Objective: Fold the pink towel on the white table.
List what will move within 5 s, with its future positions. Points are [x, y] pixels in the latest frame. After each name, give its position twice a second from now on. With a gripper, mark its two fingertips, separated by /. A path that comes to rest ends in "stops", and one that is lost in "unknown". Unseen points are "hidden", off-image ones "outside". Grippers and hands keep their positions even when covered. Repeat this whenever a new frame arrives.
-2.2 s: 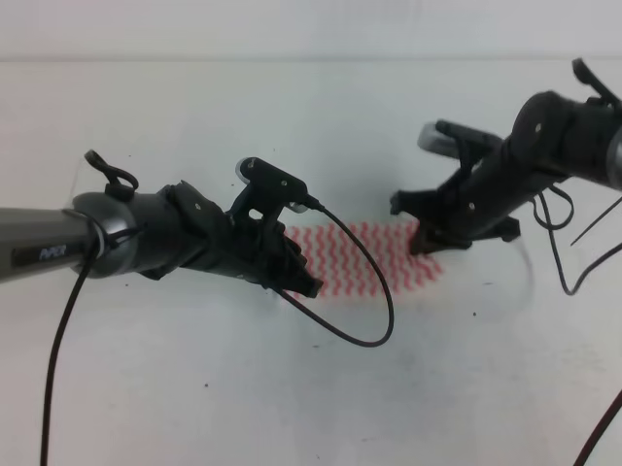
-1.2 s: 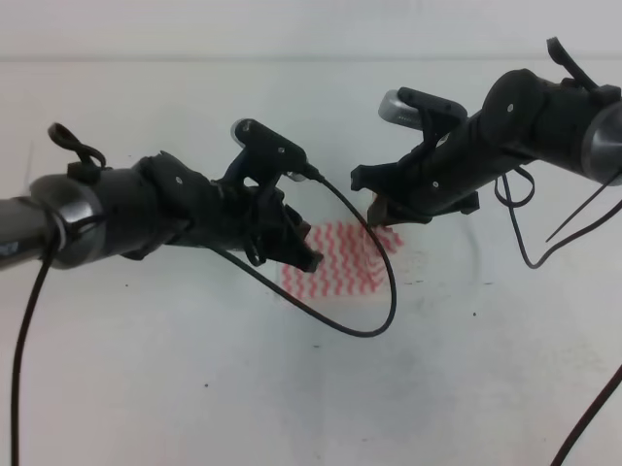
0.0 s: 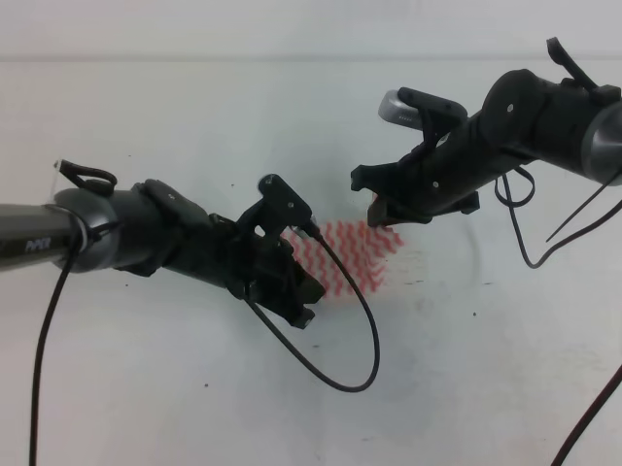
pink zigzag towel: [340, 258] [340, 259] [339, 259] [336, 259] [333, 260] [330, 261] [329, 262] stops
robot's left gripper: [318, 293]/[318, 293] [315, 263]/[315, 263] [310, 281]/[310, 281] [314, 287]/[314, 287] [314, 286]/[314, 287] [315, 275]/[315, 275] [300, 262]/[300, 262] [296, 282]/[296, 282] stops
robot's right gripper: [370, 219]/[370, 219] [370, 219]/[371, 219] [367, 221]/[368, 221] [350, 222]/[350, 222] [335, 227]/[336, 227] [334, 232]/[335, 232] [334, 231]/[335, 232] [333, 231]/[333, 231] [323, 228]/[324, 228] [316, 240]/[317, 240] [313, 240]/[314, 240]

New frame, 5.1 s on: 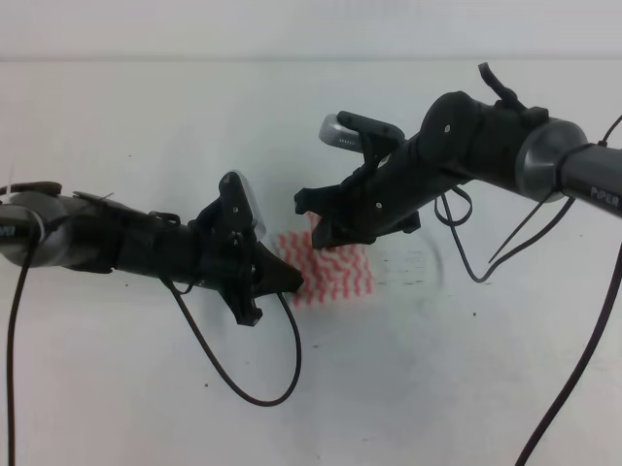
robot's left gripper: [296, 283]/[296, 283] [296, 282]/[296, 283] [296, 282]/[296, 282] [296, 281]/[296, 281] [291, 267]/[292, 267] [289, 273]/[289, 273] [290, 272]/[290, 272] [276, 241]/[276, 241] [263, 216]/[263, 216] [284, 227]/[284, 228] [299, 260]/[299, 260]
robot's right gripper: [313, 239]/[314, 240] [310, 239]/[310, 239] [304, 240]/[304, 240] [309, 244]/[310, 244] [309, 243]/[310, 243] [308, 245]/[309, 245] [290, 240]/[310, 245] [306, 252]/[315, 254] [301, 287]/[301, 287] [314, 274]/[314, 274] [331, 259]/[331, 259]

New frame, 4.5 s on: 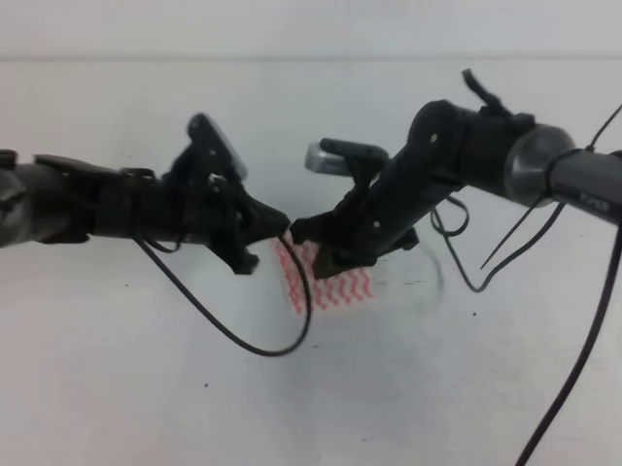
robot's left gripper: [287, 230]/[287, 230] [298, 260]/[298, 261] [287, 258]/[287, 259] [293, 242]/[293, 243] [308, 214]/[309, 214] [342, 216]/[342, 216] [358, 223]/[358, 223] [358, 215]/[358, 215] [343, 230]/[344, 230] [344, 242]/[344, 242] [356, 236]/[356, 236]
robot's right gripper: [316, 272]/[316, 272] [331, 259]/[331, 259] [333, 265]/[333, 265] [340, 252]/[340, 252] [368, 203]/[368, 203] [416, 170]/[416, 170] stops

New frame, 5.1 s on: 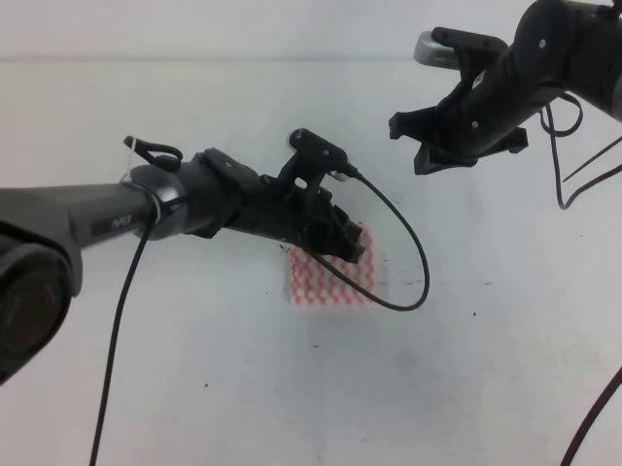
robot's left gripper: [358, 231]/[358, 231] [347, 179]/[347, 179] [248, 135]/[248, 135] [140, 220]/[140, 220] [22, 323]/[22, 323] outside stops
robot's right gripper: [418, 168]/[418, 168] [427, 152]/[427, 152] [500, 131]/[500, 131] [617, 235]/[617, 235] outside outside outside outside outside outside outside

